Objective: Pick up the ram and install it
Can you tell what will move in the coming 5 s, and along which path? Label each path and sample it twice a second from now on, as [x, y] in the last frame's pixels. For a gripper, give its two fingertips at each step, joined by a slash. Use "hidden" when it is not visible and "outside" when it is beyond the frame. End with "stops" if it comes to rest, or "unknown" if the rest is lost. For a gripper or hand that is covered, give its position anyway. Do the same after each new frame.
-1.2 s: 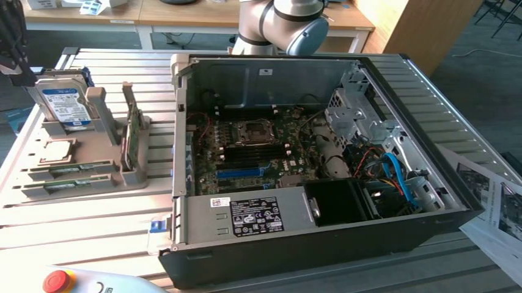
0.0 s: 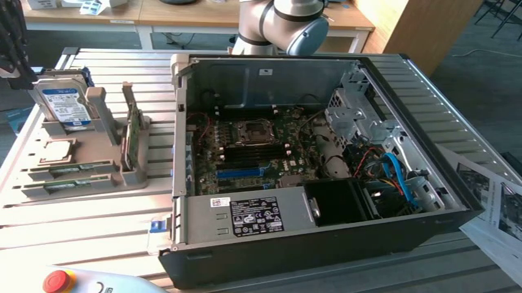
gripper: [31, 84]/[28, 91] [31, 84]/[28, 91] [32, 83]/[27, 92] [34, 86]/[29, 95] [36, 90]/[32, 99] [39, 95]/[35, 104] [42, 99]/[38, 108] [44, 103]/[40, 112] [47, 107]/[43, 116] [49, 110]/[45, 120] [51, 114]/[48, 123]

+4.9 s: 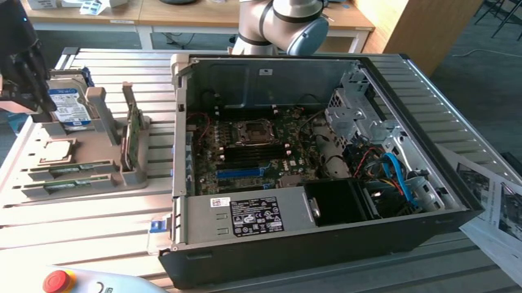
gripper: [51, 113]/[47, 123] [53, 117]/[49, 126] [55, 120]/[51, 129] [56, 123]/[53, 132] [58, 126]/[55, 135] [60, 129]/[57, 138] [62, 132]/[59, 142] [64, 135]/[61, 144] [65, 138]/[62, 147] stops

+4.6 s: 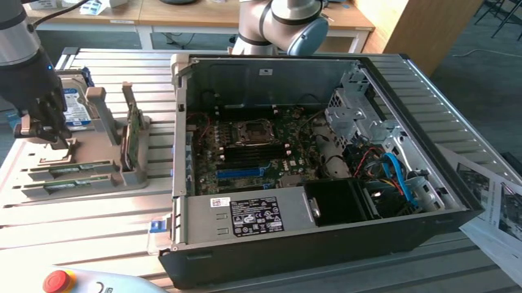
gripper: [66, 140]/[63, 149] [66, 140]/[63, 149] [66, 140]/[63, 149] [67, 140]/[64, 149] [67, 140]/[64, 149] [67, 140]/[64, 149] [66, 143]/[63, 152] [64, 146]/[62, 156] [63, 150]/[60, 159] [62, 153]/[59, 162] [61, 154]/[59, 164]

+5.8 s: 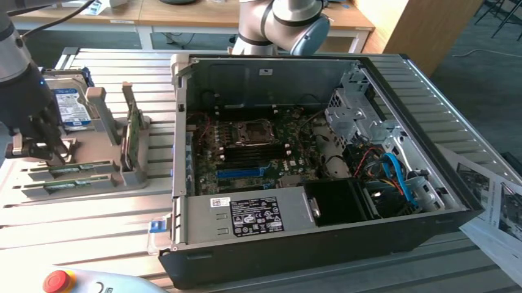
gripper: [62, 155]/[59, 165] [65, 156]/[62, 166] [69, 156]/[66, 166] [72, 156]/[70, 166] [73, 156]/[71, 166] [75, 157]/[72, 167] [76, 160]/[74, 170] [78, 163]/[76, 173] [80, 166]/[78, 176] [82, 169]/[80, 179] [84, 172]/[82, 182]

